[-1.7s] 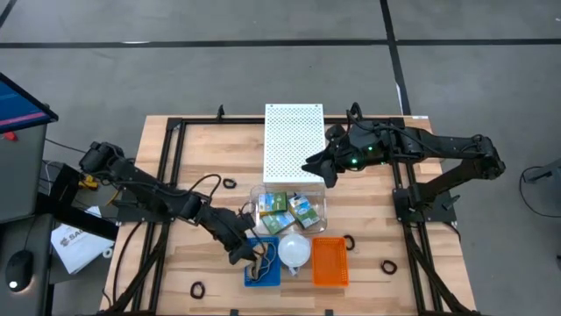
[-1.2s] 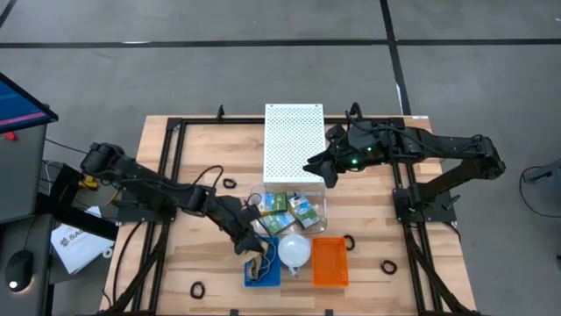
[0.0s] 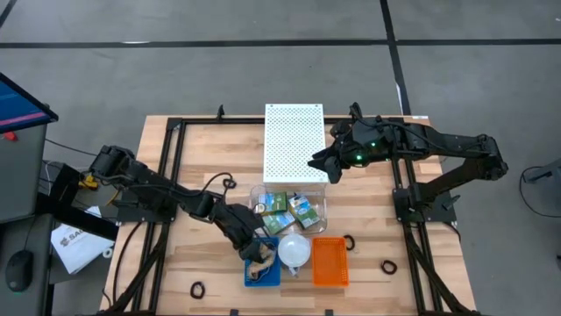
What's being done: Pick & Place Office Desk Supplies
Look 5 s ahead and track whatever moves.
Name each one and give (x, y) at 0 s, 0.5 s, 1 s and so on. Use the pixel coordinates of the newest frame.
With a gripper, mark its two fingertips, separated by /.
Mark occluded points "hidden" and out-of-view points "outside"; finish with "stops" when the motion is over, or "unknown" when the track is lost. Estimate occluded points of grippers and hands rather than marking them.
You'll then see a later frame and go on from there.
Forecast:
robot's left gripper: (259, 259)/(262, 264) (247, 248)/(251, 255) (246, 252)/(244, 261) (276, 272)/(276, 281) (273, 274)/(274, 282) (269, 271)/(271, 278) (272, 274)/(272, 274) (262, 271)/(262, 271) (262, 266)/(262, 266) (259, 261)/(264, 266) (271, 259)/(274, 261)
robot's right gripper: (308, 163)/(312, 157) (308, 162)/(313, 156) (313, 165)/(319, 159) (330, 171)/(334, 163) (346, 166)/(349, 157) (347, 169)/(350, 160) (348, 168)/(350, 160) (348, 169)/(351, 160) (347, 172)/(350, 163) (350, 171)/(353, 162) (351, 170)/(354, 161)

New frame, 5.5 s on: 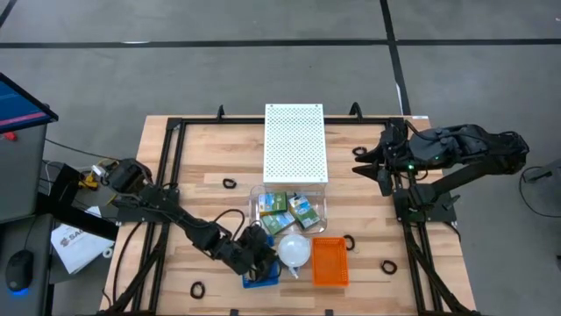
robot's left gripper: (276, 253)/(279, 258) (277, 249)/(281, 257) (278, 246)/(282, 255) (277, 246)/(280, 251) (283, 254)/(283, 254) (270, 260)/(270, 261) (260, 260)/(260, 260) (259, 253)/(259, 253) (260, 258)/(260, 258) (261, 265)/(265, 268) (267, 259)/(271, 262)

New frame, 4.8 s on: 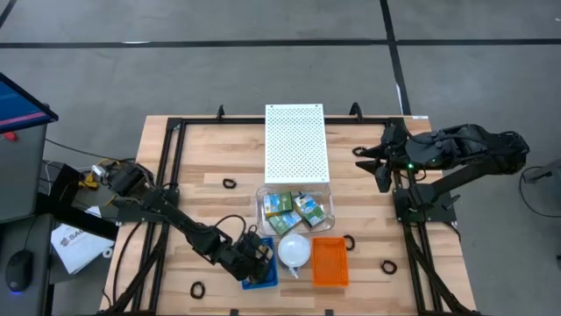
robot's left gripper: (265, 266)/(270, 270) (268, 250)/(270, 252) (268, 256)/(268, 256) (261, 265)/(261, 265) (233, 250)/(233, 250) (241, 256)/(241, 256) (243, 252)/(243, 252) (240, 235)/(240, 235) (247, 213)/(247, 213) (254, 210)/(254, 210) (257, 210)/(257, 210)

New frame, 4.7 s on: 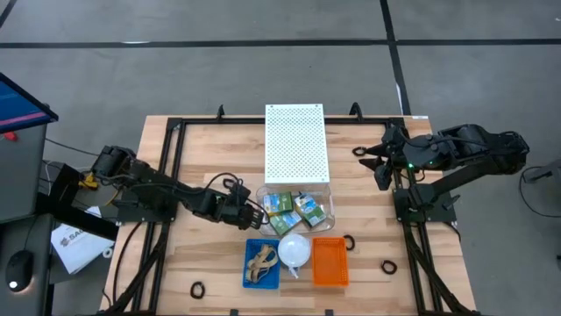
black hair tie: (230, 183) (230, 183) (230, 183) (230, 183) (230, 183) (230, 183) (230, 183) (230, 183) hidden hidden (254, 152)
robot's left gripper: (254, 210)/(254, 210) (259, 210)/(259, 210) (258, 206)/(258, 206) (237, 214)/(237, 214) (225, 222)/(229, 225) (226, 160)/(233, 164) (225, 162)/(230, 168) (225, 171)/(228, 181) (222, 176)/(227, 183) (225, 176)/(225, 176) (251, 147)/(251, 147)
robot's right gripper: (359, 160)/(364, 152) (359, 160)/(364, 151) (359, 160)/(365, 151) (360, 158)/(365, 149) (360, 148)/(367, 140) (361, 138)/(369, 133) (354, 142)/(363, 137) (355, 145)/(364, 140) (356, 145)/(365, 141) (355, 146)/(364, 142) (338, 144)/(345, 139)

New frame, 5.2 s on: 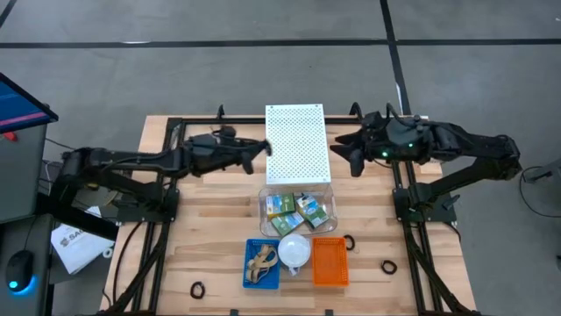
black hair tie: (268, 148) (290, 145) (308, 142) (310, 142) (329, 151) (350, 165) hidden hidden hidden hidden (320, 255)
robot's left gripper: (266, 142)/(266, 142) (305, 133)/(305, 133) (307, 137)/(307, 137) (307, 138)/(307, 138) (309, 153)/(310, 158) (272, 120)/(275, 127) (264, 115)/(268, 121) (265, 120)/(269, 128) (257, 132)/(260, 140) (237, 184)/(240, 192) (195, 254)/(197, 263)
robot's right gripper: (329, 147)/(335, 140) (311, 156)/(317, 147) (303, 150)/(309, 140) (306, 145)/(307, 144) (328, 135)/(328, 135) (353, 197)/(353, 197) (344, 255)/(344, 255) (328, 258)/(328, 258) (326, 259)/(332, 258) (336, 252)/(344, 250) (349, 252)/(353, 248)

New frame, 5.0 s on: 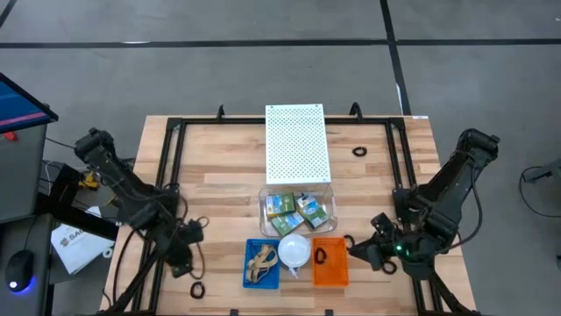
black hair tie: (198, 290) (198, 290) (198, 290) (199, 290) (204, 284) (238, 245) (275, 197) (309, 204) (318, 210) (320, 217) (327, 229)
robot's left gripper: (191, 254)/(193, 262) (194, 271)/(196, 279) (196, 280)/(198, 289) (192, 281)/(194, 288) (197, 277)/(198, 277) (231, 245)/(231, 245) (266, 191)/(266, 191) (311, 204)/(311, 204) (314, 210)/(314, 210) (313, 210)/(313, 210) (304, 214)/(305, 217)
robot's right gripper: (350, 253)/(354, 248) (348, 254)/(351, 249) (348, 254)/(350, 250) (348, 254)/(350, 250) (348, 254)/(350, 249) (346, 250)/(348, 245) (336, 243)/(339, 237) (327, 232)/(331, 224) (321, 224)/(325, 215) (320, 218)/(320, 216) (323, 216)/(323, 216)

